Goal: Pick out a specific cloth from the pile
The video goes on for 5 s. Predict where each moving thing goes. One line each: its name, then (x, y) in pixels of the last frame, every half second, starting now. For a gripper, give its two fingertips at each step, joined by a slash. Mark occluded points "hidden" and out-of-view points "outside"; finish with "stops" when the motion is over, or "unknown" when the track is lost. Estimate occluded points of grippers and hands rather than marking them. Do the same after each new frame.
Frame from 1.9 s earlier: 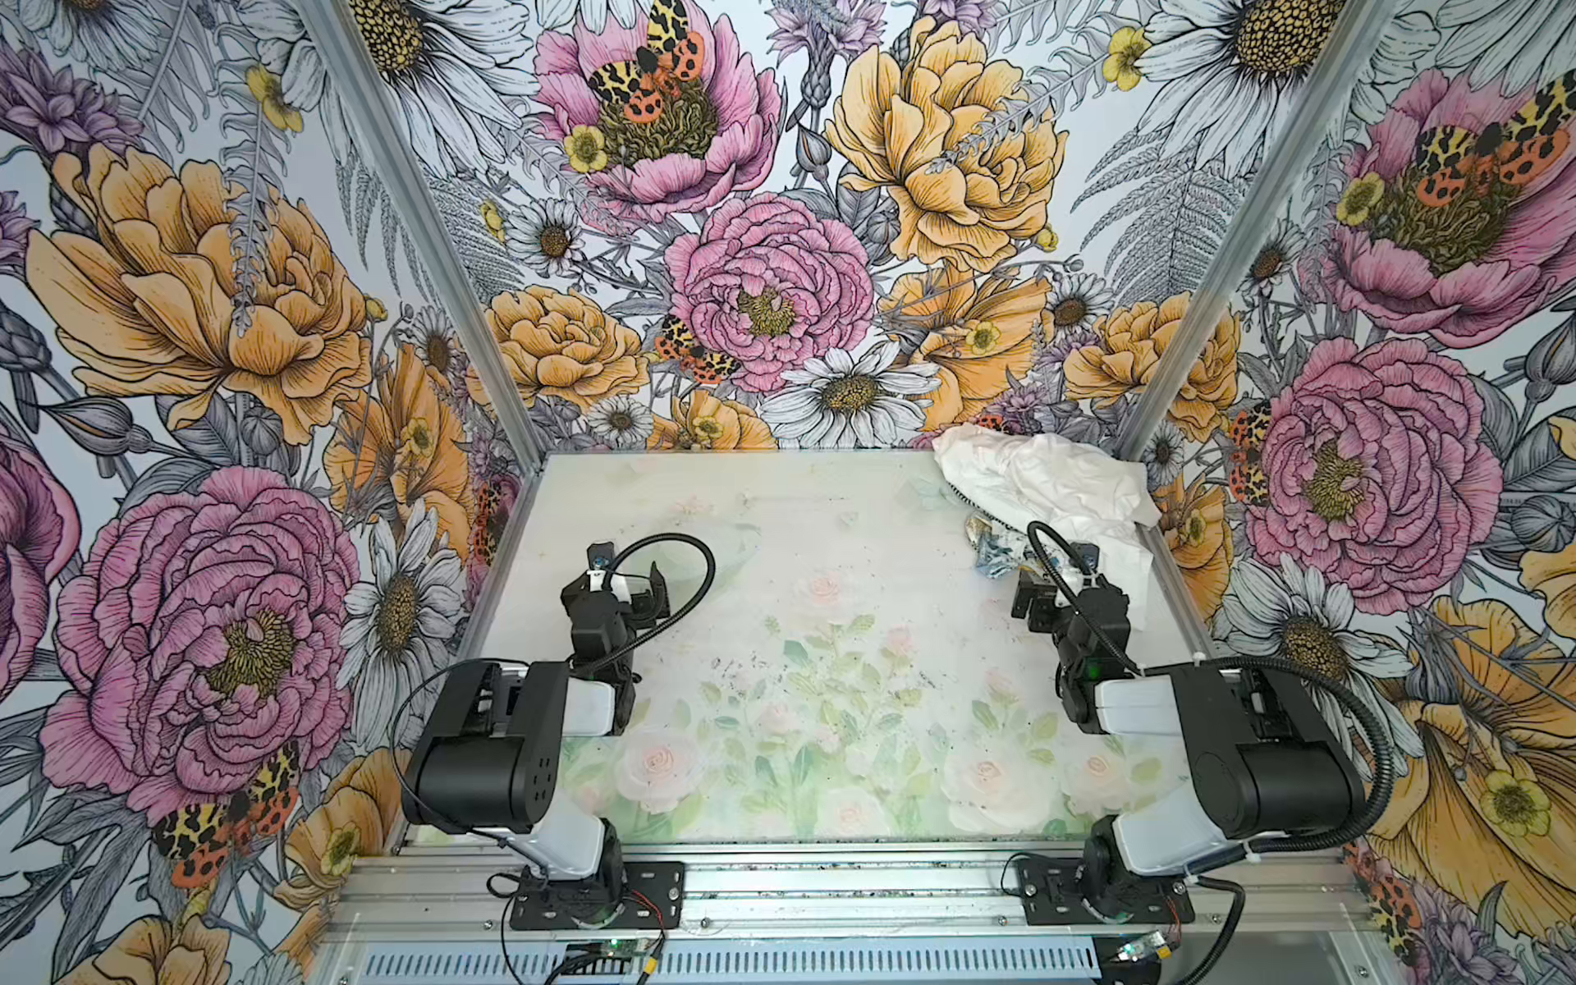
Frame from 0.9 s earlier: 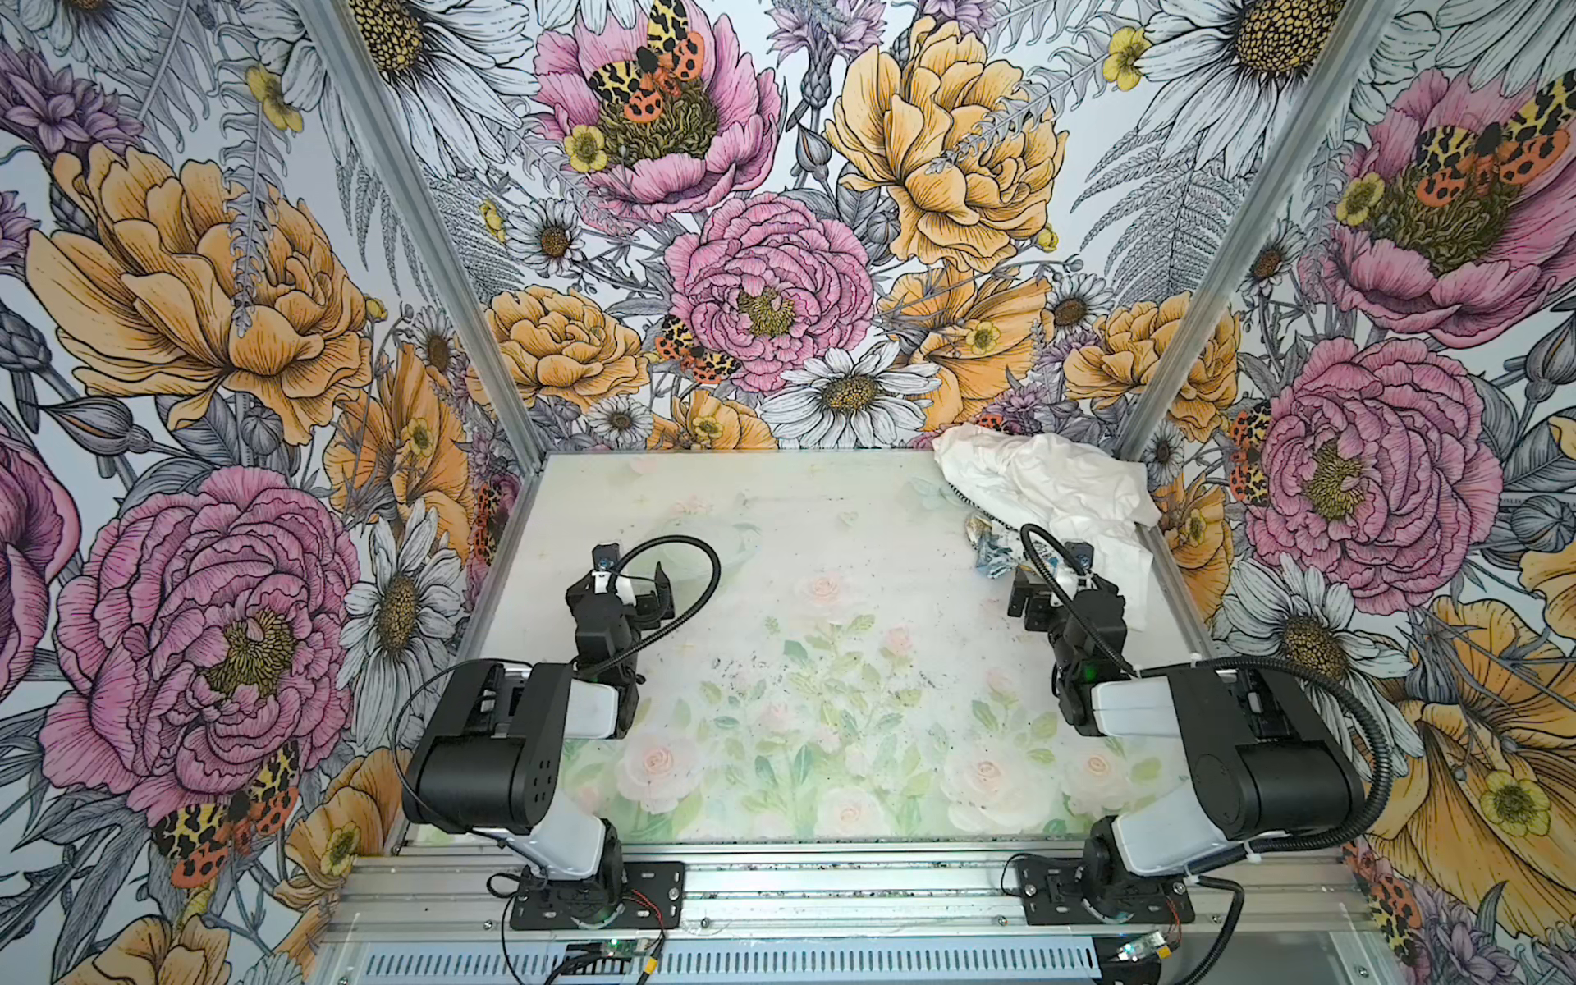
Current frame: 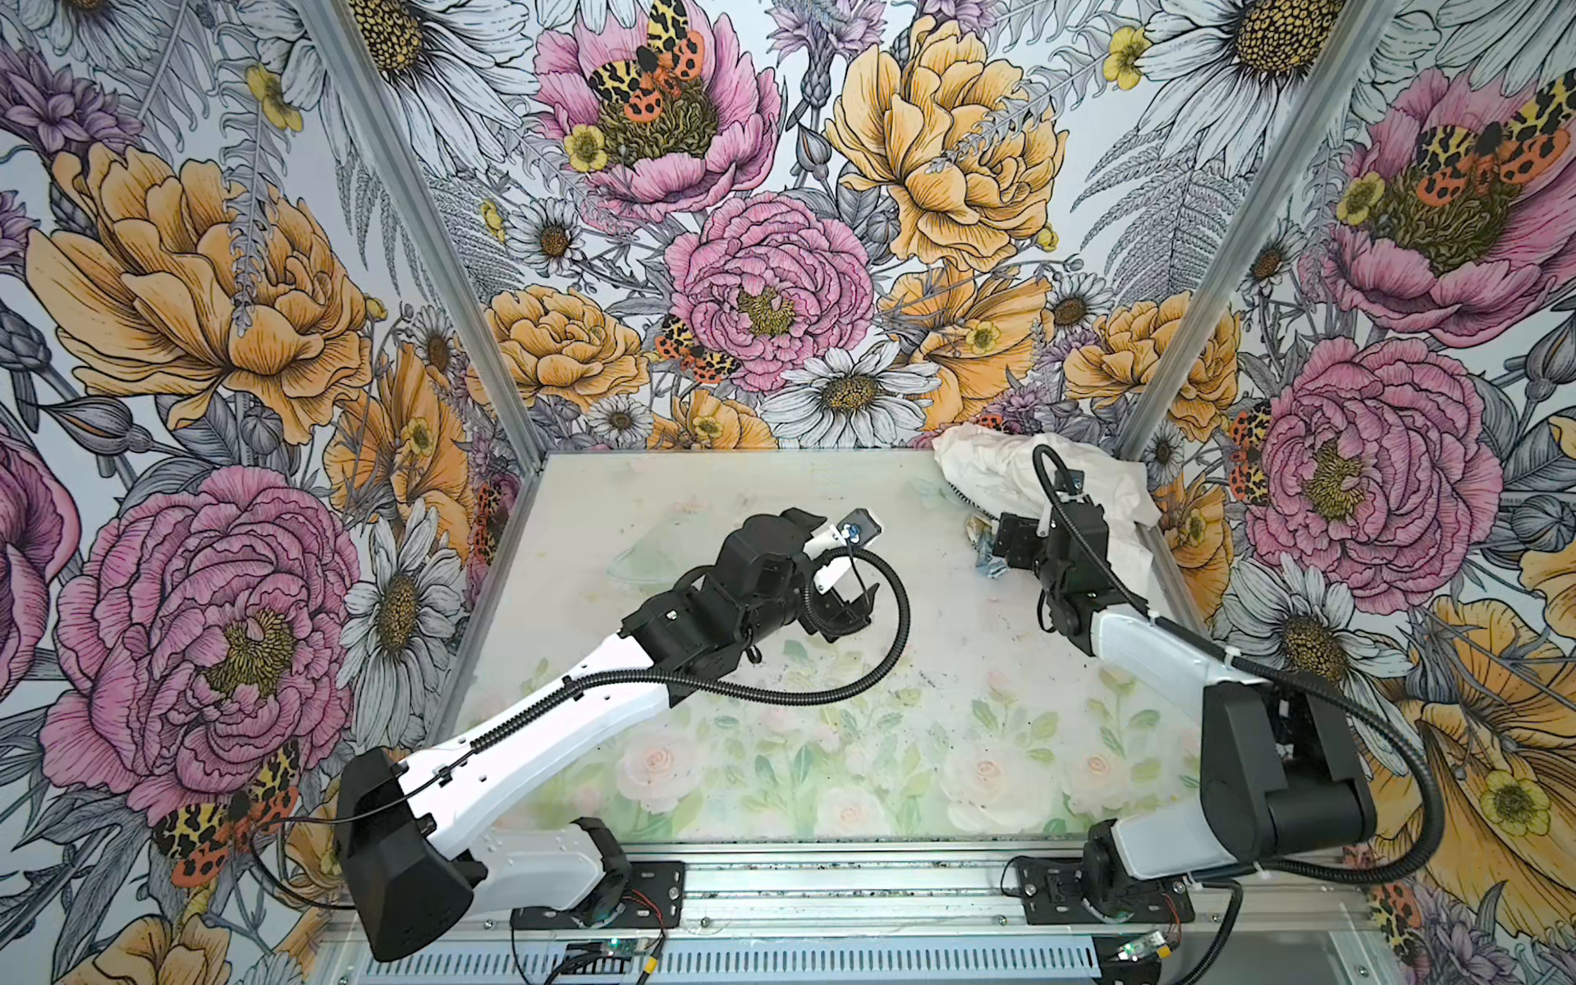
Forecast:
blue and yellow patterned cloth: (1020, 547) (1020, 547) (1022, 544) (1028, 388) (890, 479) (773, 528) (746, 536) stops
white cloth: (1066, 510) (1066, 510) (1068, 509) (1069, 478) (1056, 494) (1048, 508) stops
navy striped cloth: hidden hidden hidden (975, 485) (964, 514) stops
left gripper: (825, 566)/(877, 589) (796, 542)/(847, 562) (768, 518)/(826, 537) (743, 501)/(807, 513) (684, 485)/(748, 487) (650, 482)/(713, 482) (704, 498)/(756, 503) (756, 530)/(795, 539) (745, 557)/(780, 563) (780, 567)/(809, 576) (772, 557)/(805, 567)
right gripper: (992, 525)/(1049, 522) (988, 538)/(1028, 537) (995, 528)/(1016, 529) (1105, 319)/(1116, 326) (891, 303)/(898, 316) (785, 364)/(794, 400) (930, 481)/(940, 523) (888, 563)/(904, 609) (872, 583)/(892, 630) stops

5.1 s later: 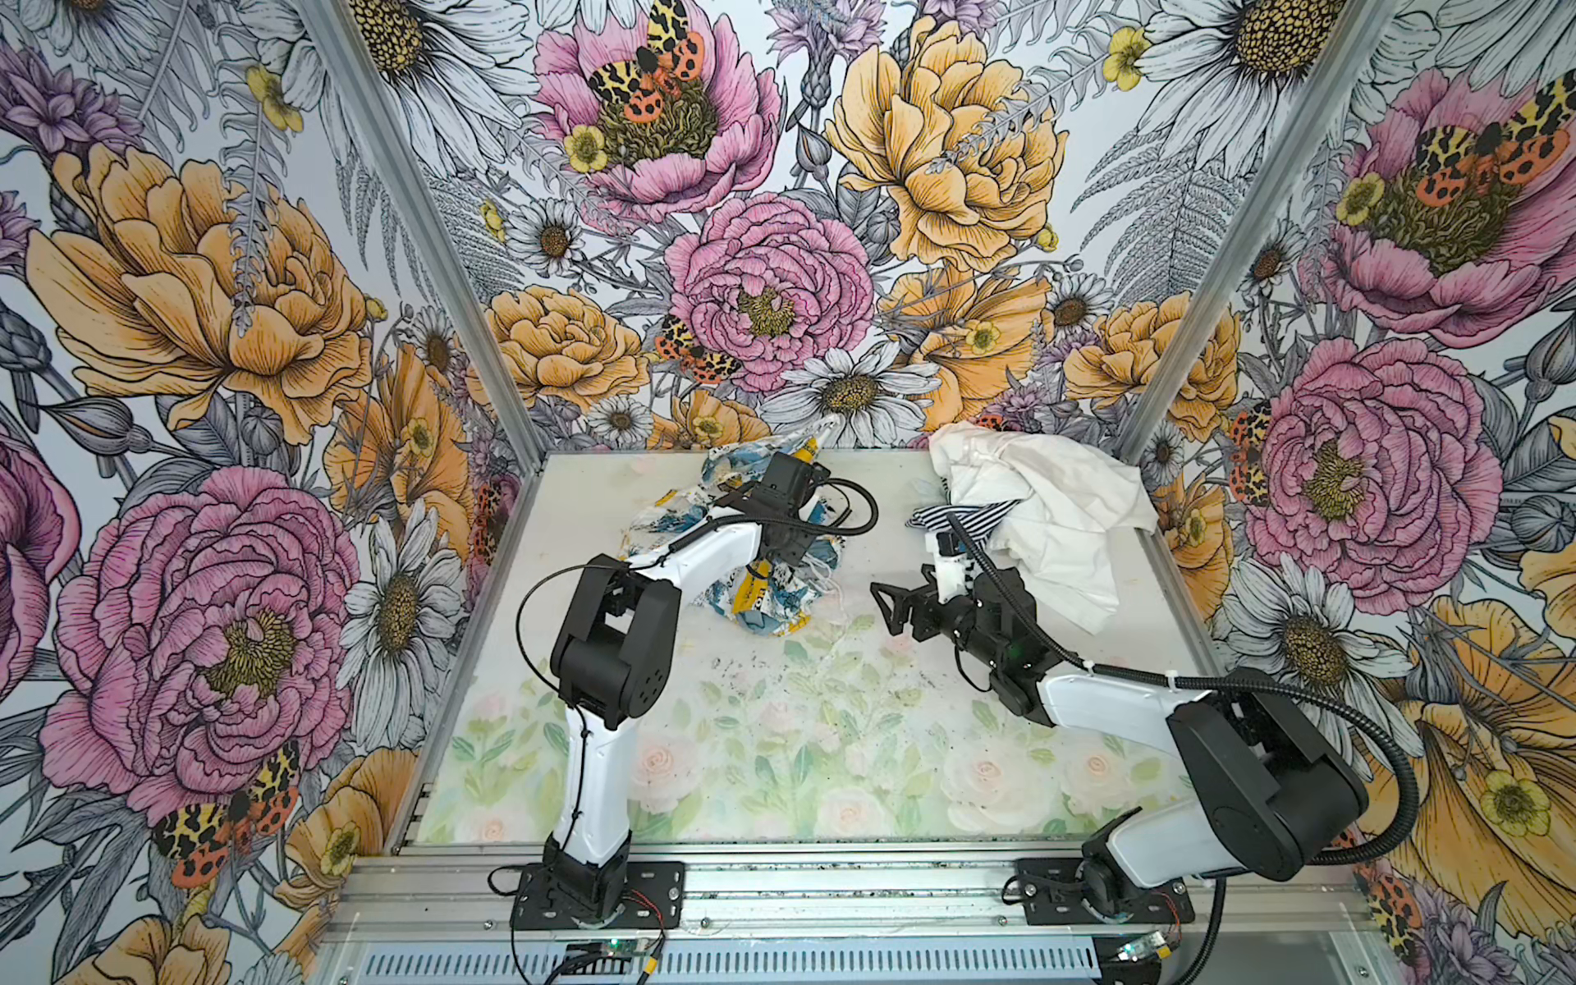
blue and yellow patterned cloth: (746, 537) (746, 537) (746, 537) (748, 537) (763, 446) (689, 479) (656, 477) (718, 473) (676, 527) (671, 548) (699, 548)
left gripper: (768, 554)/(803, 564) (750, 556)/(787, 566) (779, 570)/(801, 574) (801, 521)/(812, 524) (717, 332)/(728, 335) (621, 282)/(634, 284) (669, 327)/(681, 330) (697, 363)/(710, 365) (586, 433)/(598, 436) (674, 452)/(687, 454) (772, 512)/(783, 514)

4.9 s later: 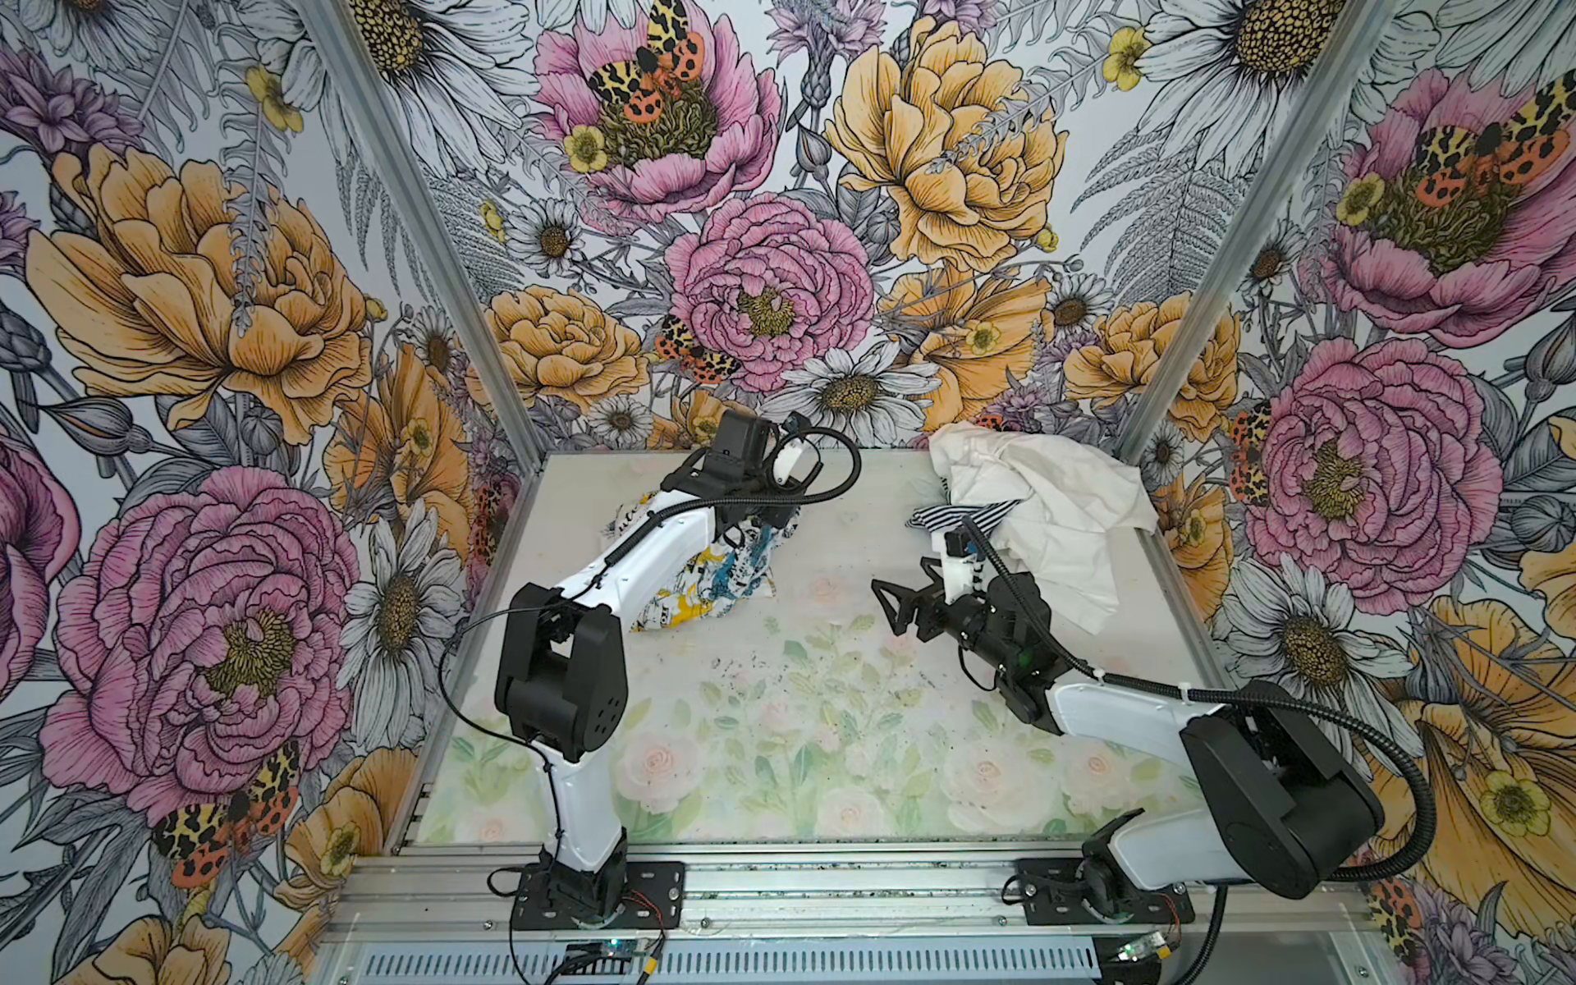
blue and yellow patterned cloth: (702, 547) (682, 559) (677, 563) (675, 565) (675, 569) (675, 571) (674, 567) (657, 554) (577, 489) (619, 515) (655, 496)
left gripper: (788, 512)/(798, 515) (672, 507)/(685, 510) (632, 544)/(655, 547) (631, 534)/(673, 529) (651, 555)/(697, 541) (663, 603)/(696, 590) (663, 588)/(680, 583) (646, 570)/(658, 567) (592, 485)/(602, 480) (684, 514)/(693, 515) (662, 474)/(674, 477)

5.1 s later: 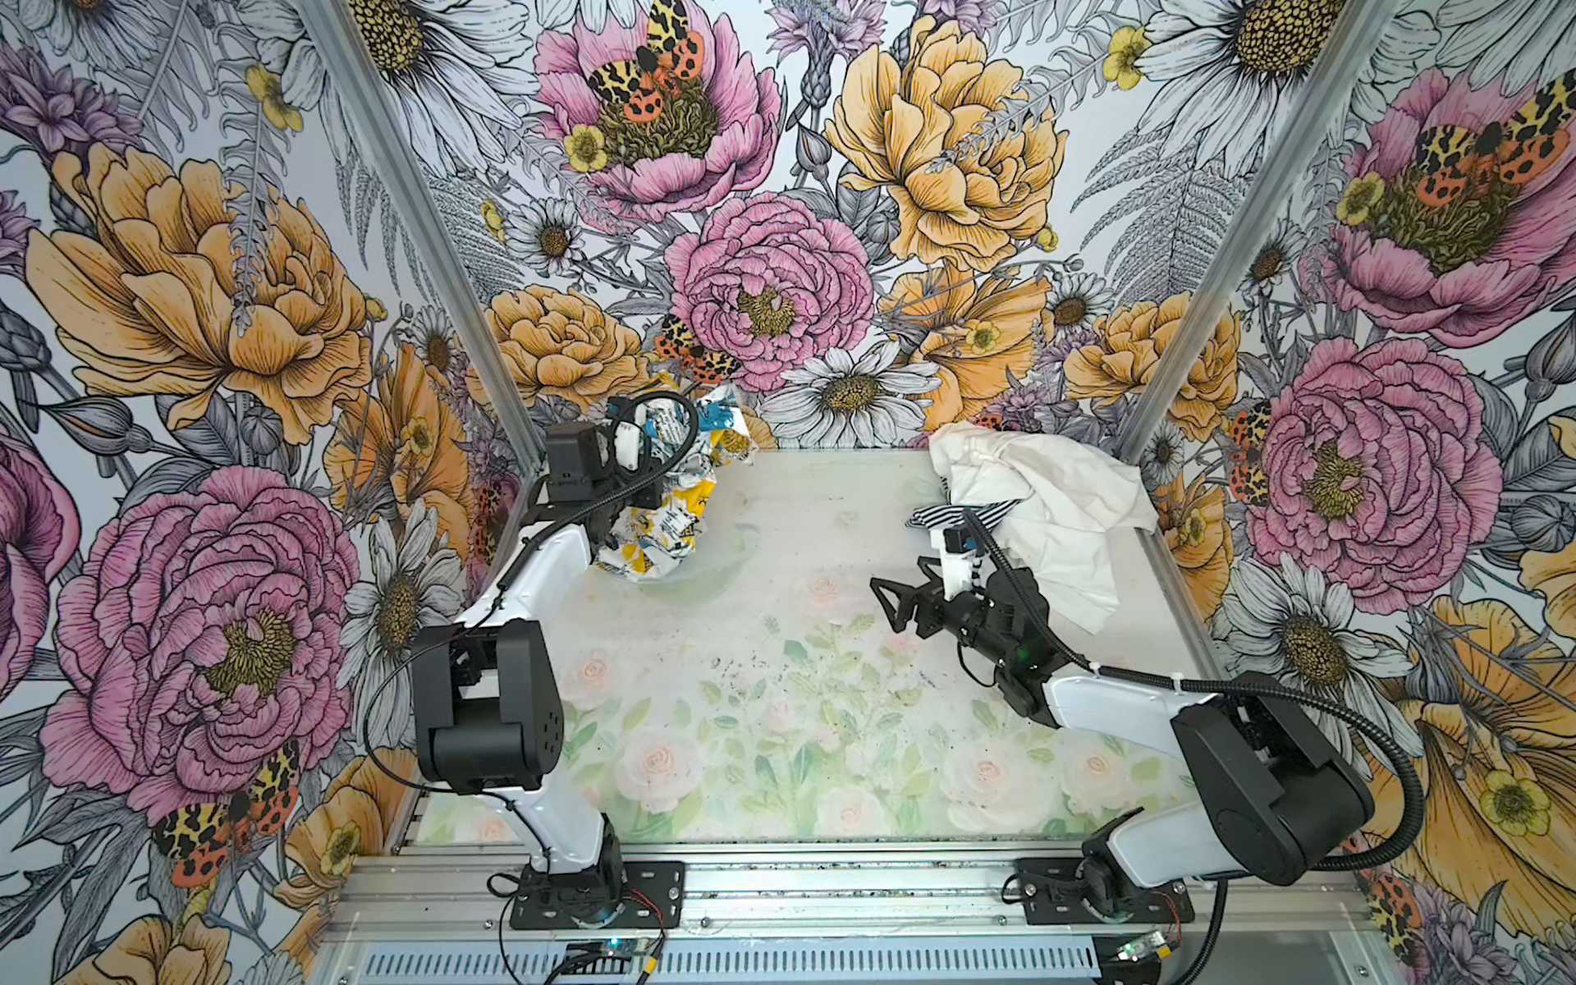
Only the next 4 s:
blue and yellow patterned cloth: (662, 490) (598, 517) (604, 536) (631, 522) (645, 525) stops
left gripper: (653, 463)/(665, 465) (594, 507)/(606, 510) (632, 558)/(645, 558) (658, 529)/(672, 529) (648, 515)/(670, 515) (626, 520)/(682, 512) (576, 608)/(672, 603) (566, 574)/(648, 569) (568, 577)/(648, 571)
right gripper: (869, 581)/(894, 630) (869, 581)/(894, 630) (869, 581)/(894, 630) (869, 581)/(894, 630) (869, 581)/(894, 630) (886, 569)/(909, 618) (1007, 561)/(1083, 571) (1029, 564)/(1106, 569) (1033, 576)/(1106, 579)

